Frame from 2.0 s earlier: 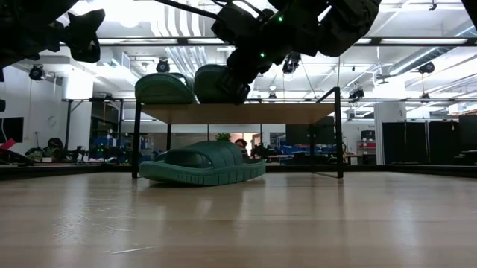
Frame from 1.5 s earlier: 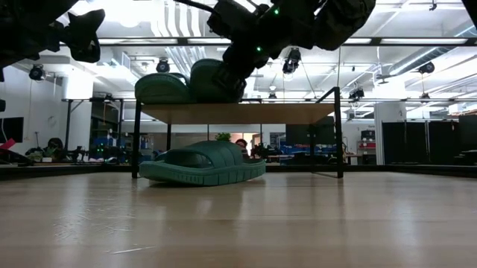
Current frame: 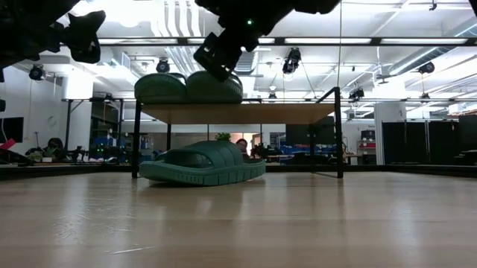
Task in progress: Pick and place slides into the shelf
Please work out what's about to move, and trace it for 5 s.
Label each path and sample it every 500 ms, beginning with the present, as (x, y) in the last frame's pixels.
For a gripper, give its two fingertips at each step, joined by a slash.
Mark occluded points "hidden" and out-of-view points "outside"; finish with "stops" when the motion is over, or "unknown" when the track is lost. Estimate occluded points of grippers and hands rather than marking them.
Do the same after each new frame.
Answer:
robot's right gripper: (210, 61)/(218, 51) (216, 28)/(223, 21) outside outside outside/(327, 0) (330, 30)/(324, 35) (259, 96)/(254, 98) (252, 137)/(253, 136) (252, 151)/(255, 147) (242, 156)/(247, 152) (238, 155)/(243, 152)

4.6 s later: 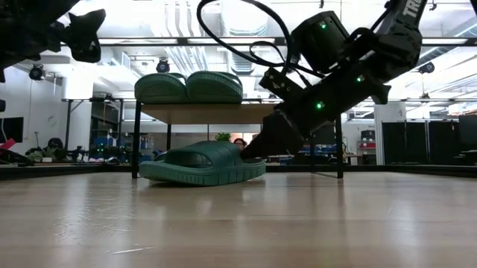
green slide sandal: (203, 165) (201, 165) (200, 165) (220, 165) (229, 165) (230, 128) (246, 87) (262, 55) (265, 51) (269, 44) (270, 41)
robot's left gripper: (104, 18)/(81, 4) (104, 18)/(81, 4) (104, 17)/(81, 4) (104, 17)/(81, 4) (104, 17)/(81, 4) (103, 12)/outside (106, 23)/(87, 21) outside (125, 2)/(107, 9) (152, 6)/(140, 17) (186, 17)/(177, 29)
robot's right gripper: (241, 156)/(246, 151) (237, 155)/(242, 152) (218, 164)/(224, 160) (219, 161)/(220, 160) (219, 160)/(219, 160) (219, 116)/(219, 116) (241, 52)/(241, 52) (251, 23)/(251, 23) (255, 24)/(255, 24) (260, 6)/(260, 6) (261, 6)/(261, 7)

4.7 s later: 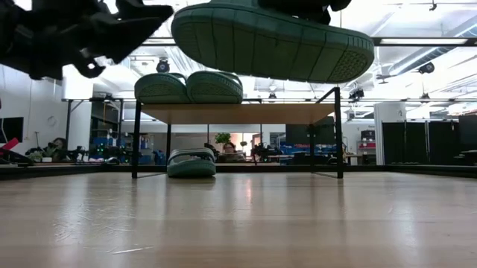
green slide sandal: (270, 42) (271, 40) (272, 39) (272, 37) (267, 35) (256, 15) (227, 5) (223, 4) (204, 3) (192, 2) (199, 4)
robot's left gripper: (171, 10)/(162, 21) (190, 18)/(182, 29) (199, 15)/(191, 25) (194, 28)/(193, 30) (191, 17)/(190, 19) (171, 0)/(170, 1) outside outside outside outside outside
robot's right gripper: (261, 5)/(260, 5) (261, 6)/(261, 7) (261, 4)/(261, 5) outside outside outside outside outside outside outside outside

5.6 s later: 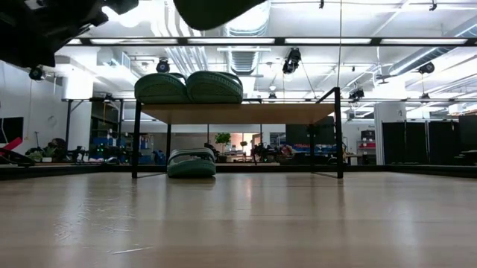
green slide sandal: (222, 3) (250, 2) (253, 4) (272, 4) (286, 9) (282, 29) (278, 39) (283, 42) (287, 54) (297, 64) (301, 71)
robot's right gripper: outside outside outside outside outside (299, 14)/(301, 14) (295, 25)/(298, 24) (304, 24)/(306, 23) (309, 39)/(310, 37) (317, 52)/(318, 49) (322, 60)/(323, 57)

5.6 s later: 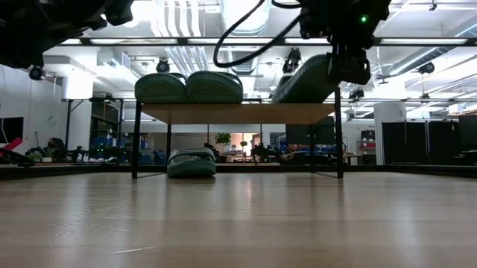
robot's right gripper: (330, 82)/(331, 74) (328, 82)/(331, 70) (335, 83)/(336, 74) (342, 61)/(337, 60) outside outside (342, 32)/(340, 19) (296, 41)/(293, 31) (293, 77)/(290, 67) (294, 96)/(290, 85) (294, 93)/(291, 84)

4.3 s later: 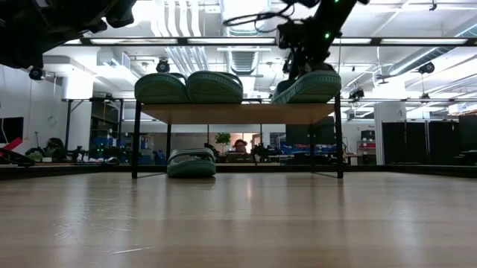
green slide sandal: (306, 88) (307, 88) (308, 88) (291, 73) (278, 82) (265, 89) (263, 90) (261, 91) stops
robot's right gripper: (294, 91)/(290, 81) (294, 94)/(290, 83) (293, 90)/(292, 87) (284, 70)/(284, 70) (278, 75)/(278, 75) (263, 80)/(263, 80) (261, 85)/(261, 85) (258, 92)/(258, 91) (256, 93)/(256, 93) (252, 96)/(252, 95) (253, 94)/(254, 88)

